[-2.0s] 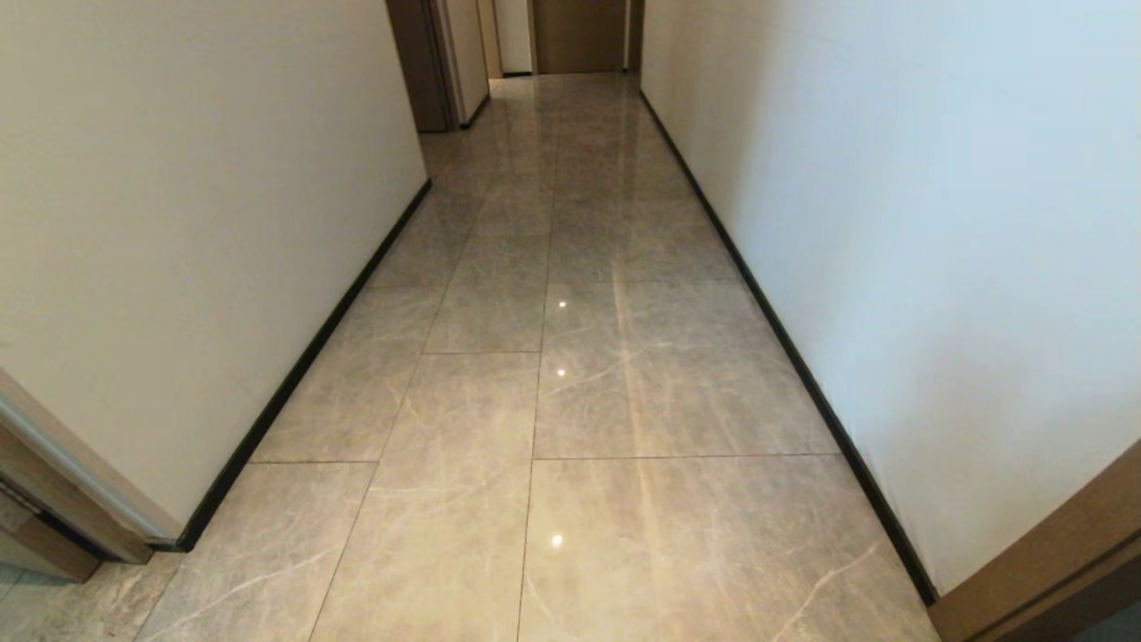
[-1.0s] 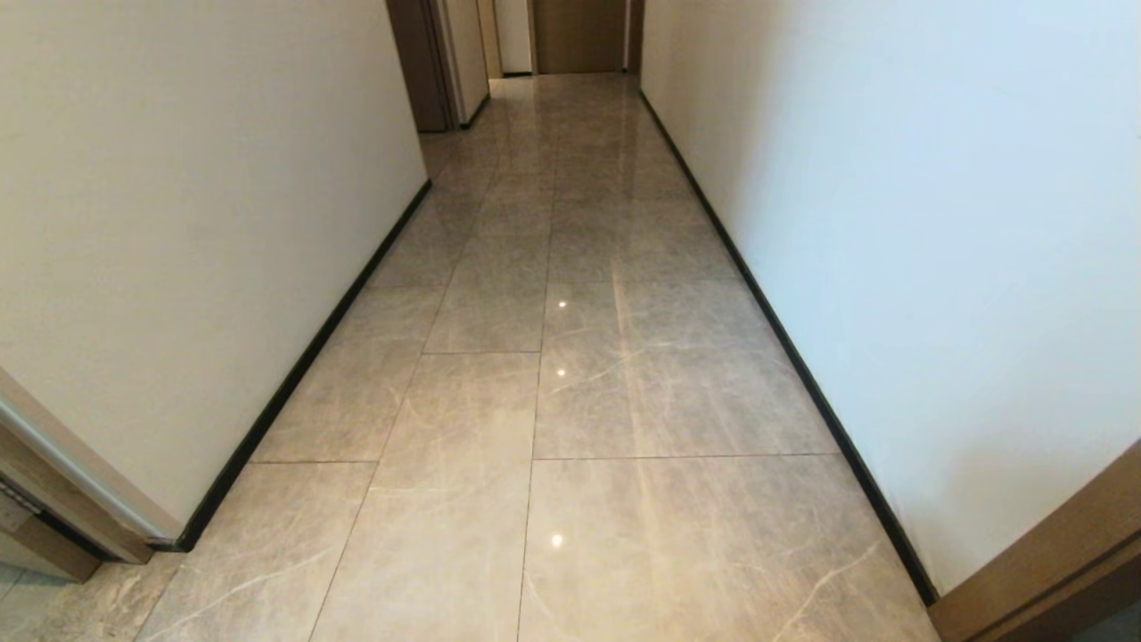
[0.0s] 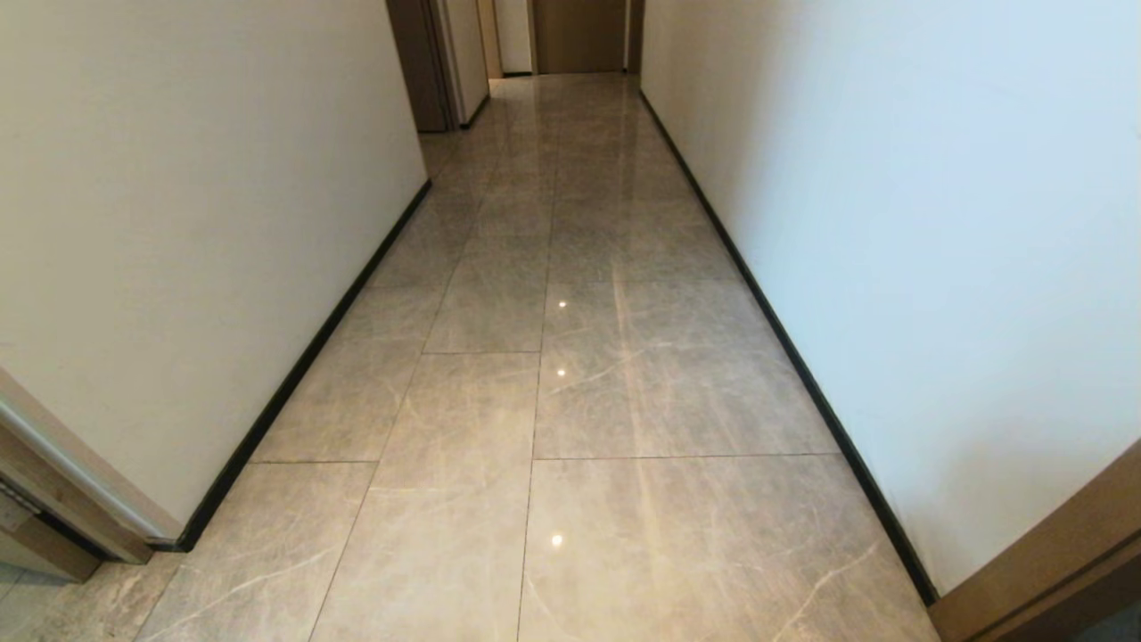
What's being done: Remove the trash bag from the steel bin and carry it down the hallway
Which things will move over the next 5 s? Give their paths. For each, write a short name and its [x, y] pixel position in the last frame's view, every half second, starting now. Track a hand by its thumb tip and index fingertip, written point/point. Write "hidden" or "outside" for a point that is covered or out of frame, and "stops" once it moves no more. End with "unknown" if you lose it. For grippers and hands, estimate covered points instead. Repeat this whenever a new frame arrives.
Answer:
black cable: hidden hidden hidden hidden [964, 417] [817, 394] [702, 385] [626, 387] [557, 391] [549, 388] [590, 378]

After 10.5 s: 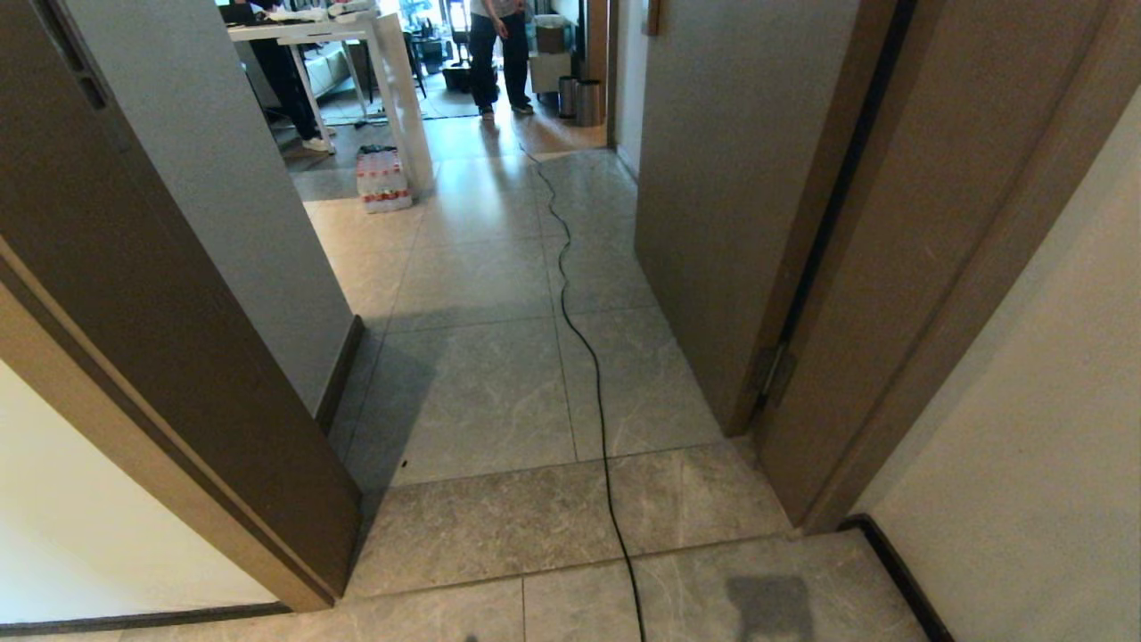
human hand on the left: [506, 32]/[505, 39] outside outside outside outside [499, 7]/[501, 12] outside outside outside outside outside

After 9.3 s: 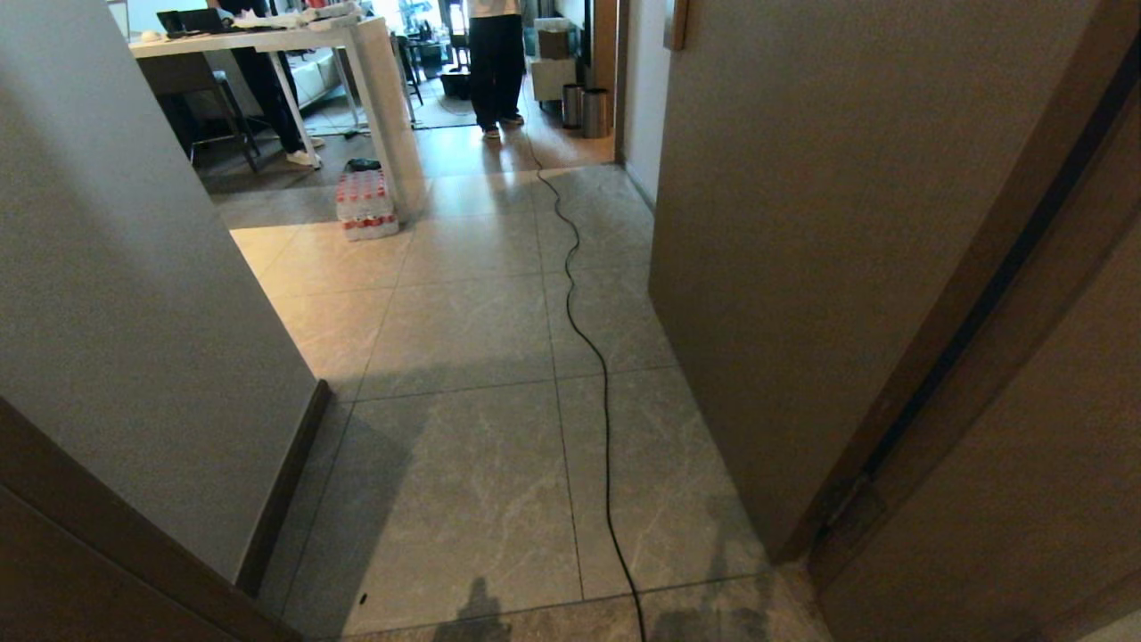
black cable: [606, 374] [585, 377] [579, 378] [586, 379] [590, 380] [590, 383] [590, 383] [594, 374] [619, 371] [619, 371] [630, 372]
human hand on the left: outside outside outside outside outside outside outside outside [499, 14]/[499, 23] [435, 32]/[433, 41] [439, 35]/[437, 44]

